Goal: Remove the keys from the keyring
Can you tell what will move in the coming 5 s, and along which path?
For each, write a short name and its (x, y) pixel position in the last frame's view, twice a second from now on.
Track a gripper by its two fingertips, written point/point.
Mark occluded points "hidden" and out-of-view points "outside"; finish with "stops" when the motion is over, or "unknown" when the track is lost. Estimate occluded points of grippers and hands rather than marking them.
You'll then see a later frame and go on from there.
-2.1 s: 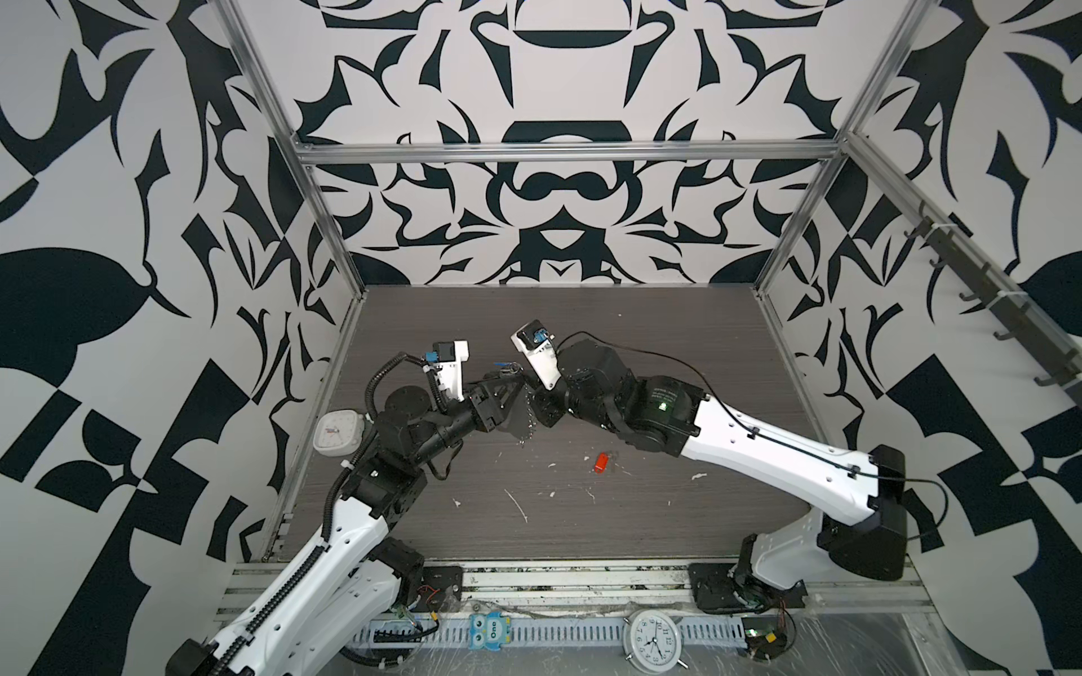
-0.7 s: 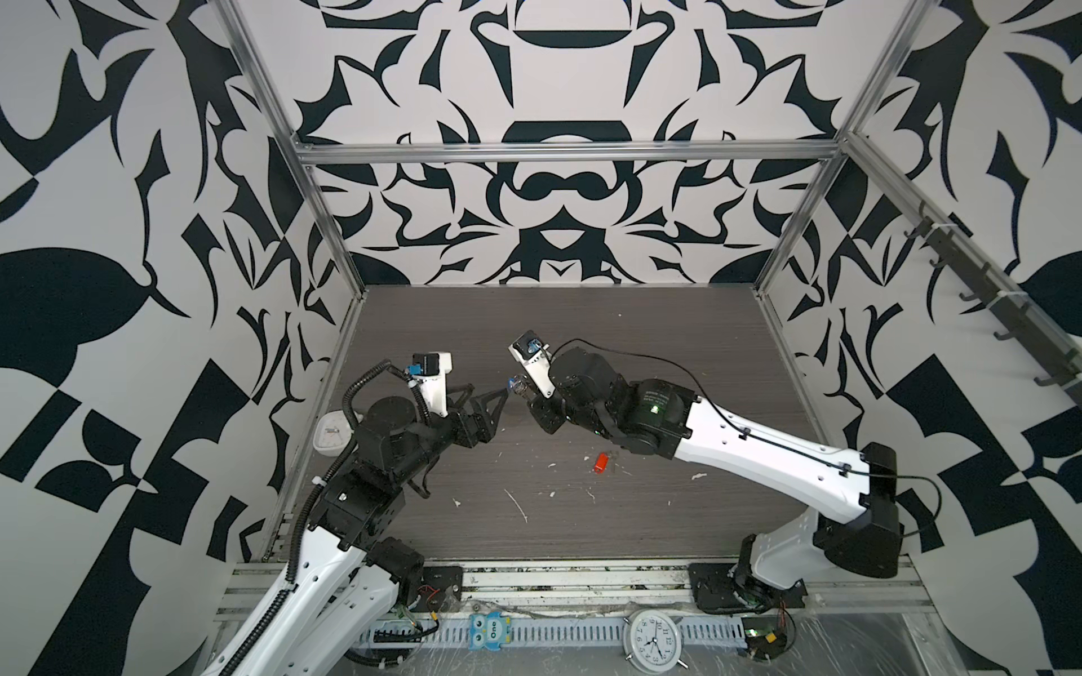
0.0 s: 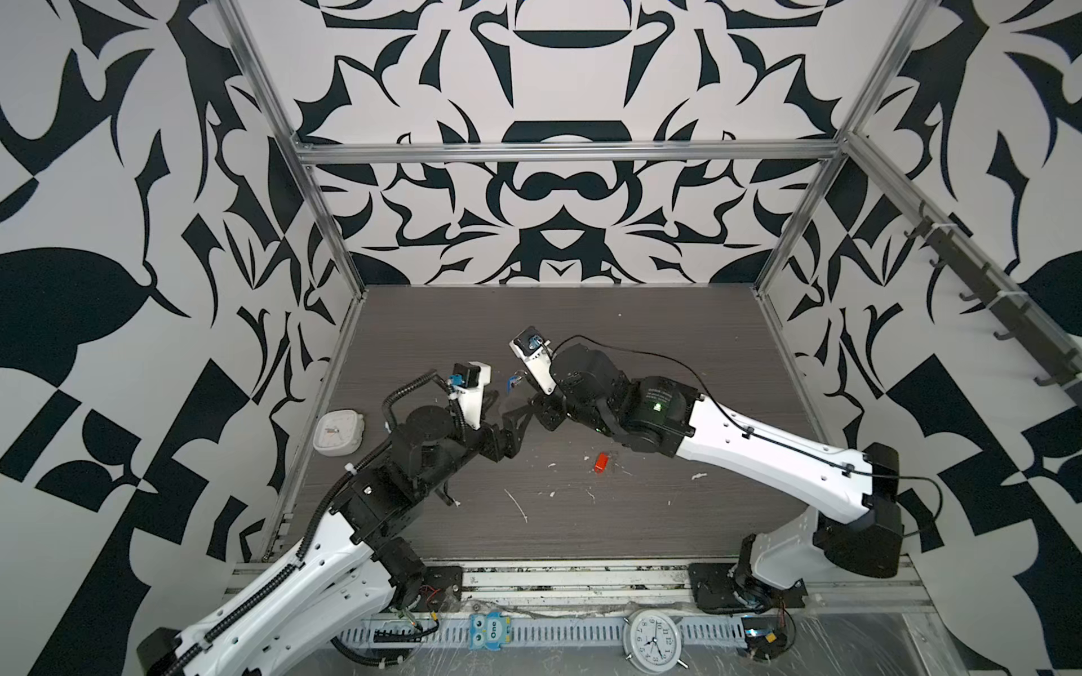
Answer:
metal keyring plate: (522, 412) (524, 412) (524, 412) (524, 412) (527, 411) (534, 409) (539, 424) (555, 428) stops
key with blue tag: (514, 382) (514, 382) (514, 382) (513, 382) (515, 385) (521, 392) (527, 409) stops
robot's left gripper: (497, 393)/(532, 407) (494, 380)/(534, 393) (495, 376)/(533, 389) (455, 370)/(500, 377) (431, 376)/(486, 383) (462, 386)/(503, 407) (500, 393)/(533, 431) (504, 364)/(523, 390) (524, 379)/(533, 402) (529, 385)/(536, 403) (536, 392)/(539, 402)
robot's right gripper: (528, 380)/(528, 379) (528, 380)/(528, 379) (528, 380)/(528, 379) (528, 379)/(529, 379) (526, 382)/(526, 382) (540, 382)/(540, 381) (547, 395)/(547, 394) (554, 400)/(554, 400) (553, 398)/(553, 398) stops

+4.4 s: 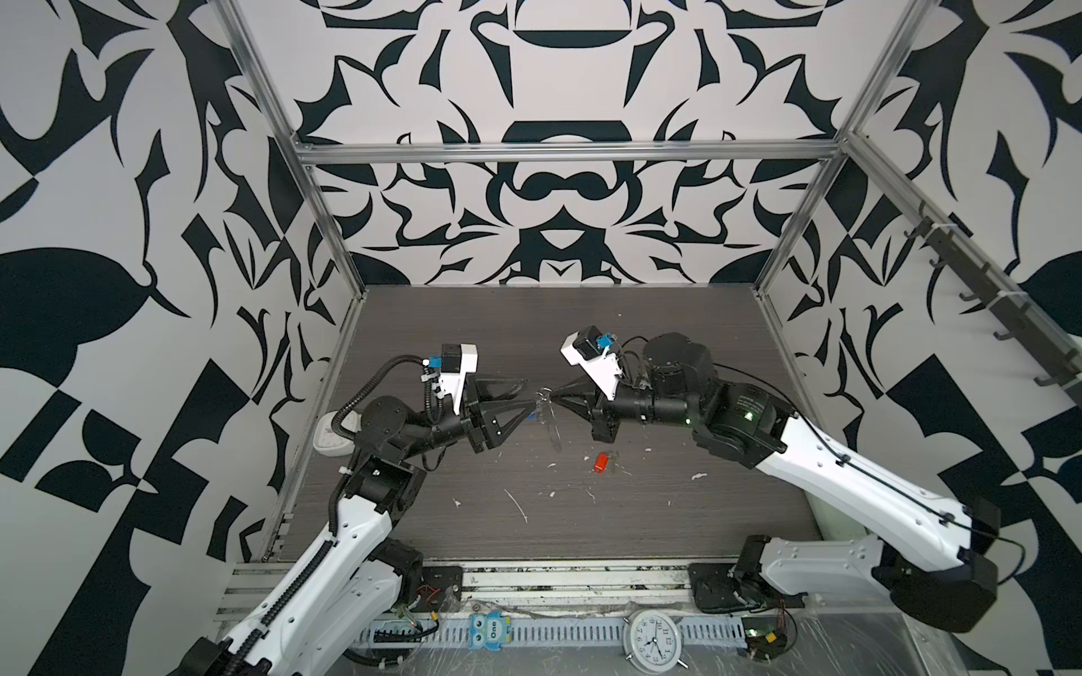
metal keyring plate: (551, 422) (549, 422) (547, 421) (551, 421) (535, 417) (530, 433) (532, 449) (530, 456) (529, 455) (535, 446) (541, 444)
key with blue tag: (539, 409) (535, 411) (530, 413) (528, 413) (523, 417) (514, 429) (511, 441) (508, 444) (508, 441) (519, 440) (524, 433)
robot's left gripper: (527, 383)/(535, 403) (535, 391)/(538, 403) (536, 392)/(537, 397) (535, 392)/(536, 394) (530, 394)/(531, 395) (528, 401)/(528, 402) (527, 417)/(528, 418) stops
robot's right gripper: (551, 397)/(551, 397) (548, 394)/(548, 393) (547, 392)/(547, 392) (543, 396)/(543, 396) (548, 398)/(558, 383) (555, 402)/(570, 380) (540, 416)/(542, 401) (531, 426)/(531, 418) (531, 422)/(531, 422) (532, 415)/(532, 415) (535, 409)/(535, 408)

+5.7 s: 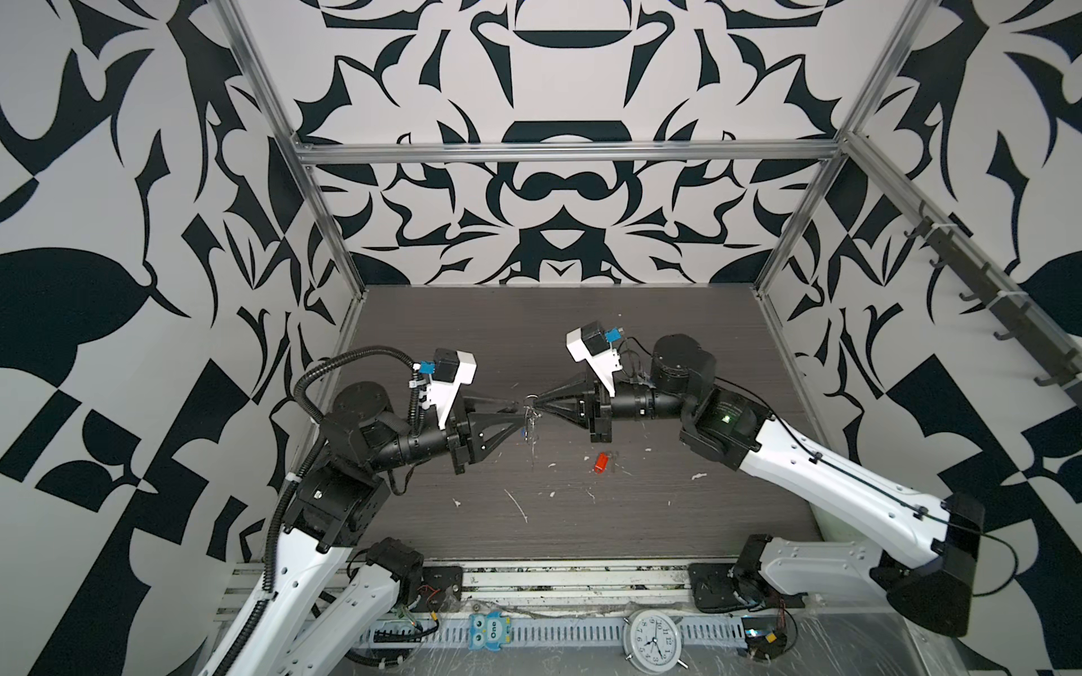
metal keyring plate: (533, 434) (535, 433) (538, 430) (539, 426) (534, 424) (537, 440) (559, 462) (561, 459) (547, 476) (533, 469) (534, 461)
key with blue tag: (527, 426) (527, 423) (526, 421) (526, 421) (527, 420) (528, 431) (541, 451) (538, 450) (533, 456) (533, 450) (534, 440)
robot's left gripper: (519, 405)/(525, 419) (525, 394)/(529, 403) (526, 393)/(529, 402) (526, 396)/(528, 400) (526, 396)/(526, 396) (536, 418)/(536, 418) (543, 434)/(543, 435) (541, 435)/(542, 436) (540, 437)/(541, 438) (537, 427)/(542, 435) (524, 415)/(532, 427)
robot's right gripper: (535, 404)/(535, 404) (534, 402)/(534, 402) (533, 398)/(534, 398) (533, 393)/(533, 392) (540, 405)/(543, 390) (551, 419)/(554, 399) (552, 432)/(553, 413) (547, 435)/(548, 424) (549, 432)/(549, 431) (543, 417)/(543, 416) (546, 403)/(546, 402)

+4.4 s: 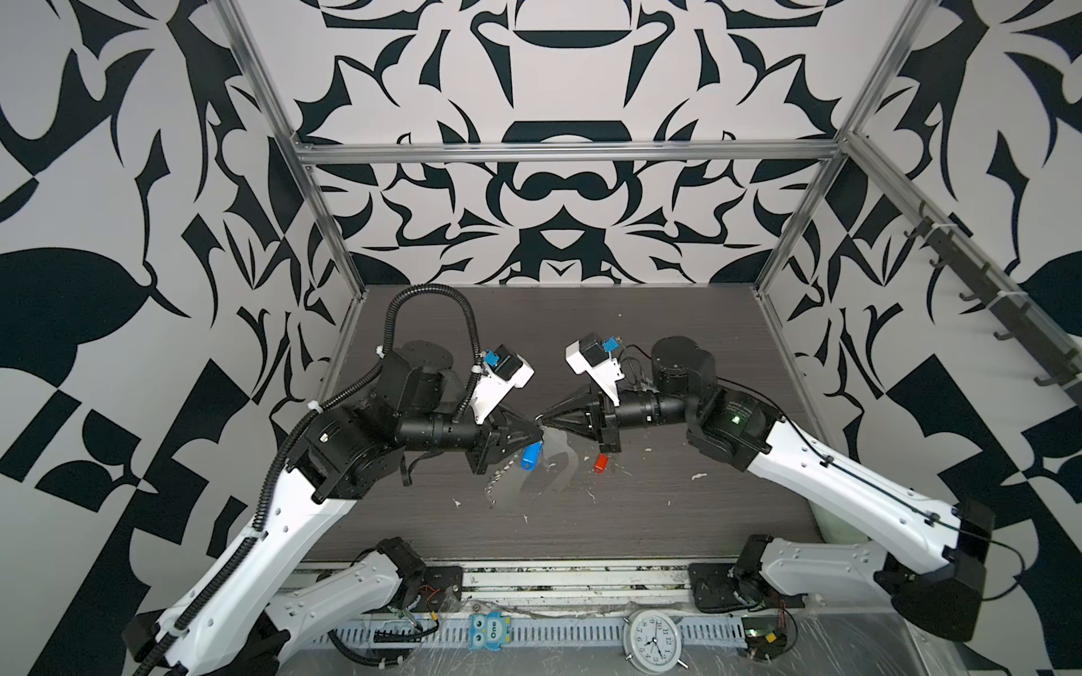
metal keyring plate: (533, 470) (534, 462) (536, 454) (536, 453) (537, 450) (541, 438) (555, 425) (542, 473) (524, 473) stops
key with blue tag: (533, 451) (534, 441) (536, 431) (536, 429) (539, 429) (552, 428) (541, 425) (507, 423) (502, 422) (531, 434) (565, 420)
robot's left gripper: (537, 429)/(542, 436) (528, 417)/(536, 428) (514, 402)/(529, 426) (537, 396)/(546, 412) (537, 404)/(544, 414) (542, 413)/(543, 413) (531, 414)/(531, 415) (503, 411)/(504, 412) (499, 411)/(500, 411) (525, 424)/(526, 424) (570, 408)/(570, 408)
robot's right gripper: (543, 418)/(543, 418) (545, 405)/(545, 404) (549, 403)/(549, 402) (548, 404)/(548, 403) (549, 402)/(549, 401) (554, 396)/(554, 395) (571, 381)/(572, 380) (549, 438)/(549, 438) (539, 441)/(548, 436) (580, 372)/(598, 367) (623, 380)/(643, 376)

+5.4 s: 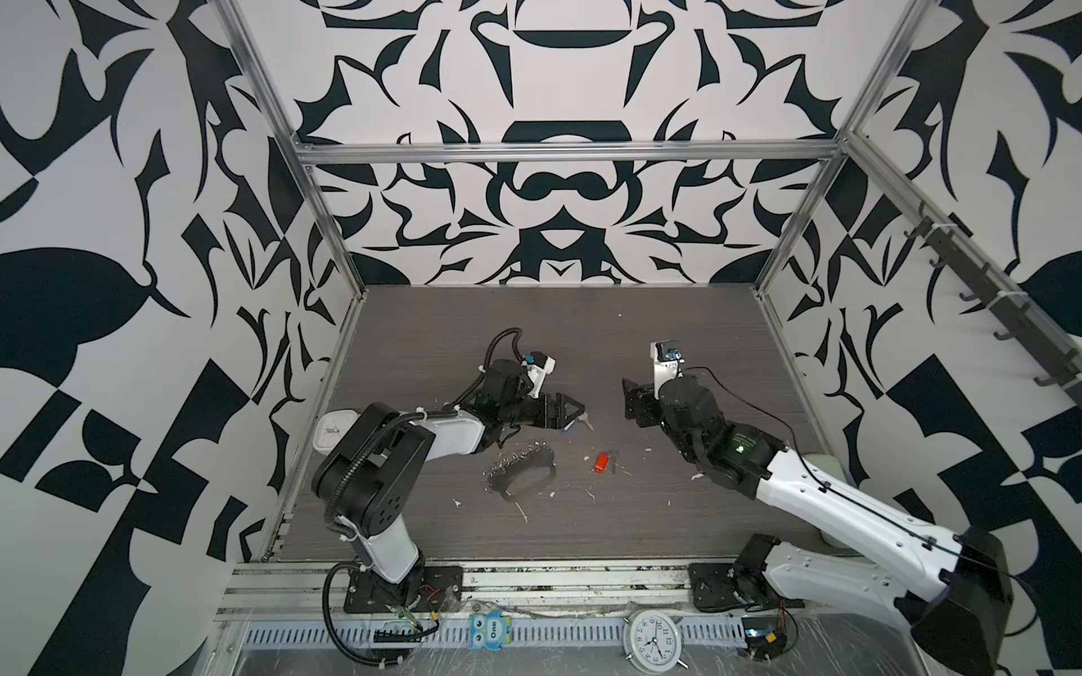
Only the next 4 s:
robot's left gripper: (560, 404)/(582, 406) (476, 343)/(517, 351) (367, 392)/(412, 374) (363, 399)/(405, 382) (374, 391)/(415, 377) stops
robot's right gripper: (624, 382)/(664, 376) (629, 380)/(675, 376) (639, 383)/(686, 383) (653, 386)/(702, 386) (683, 374)/(735, 377) (703, 387)/(751, 392) (686, 395)/(729, 397) stops

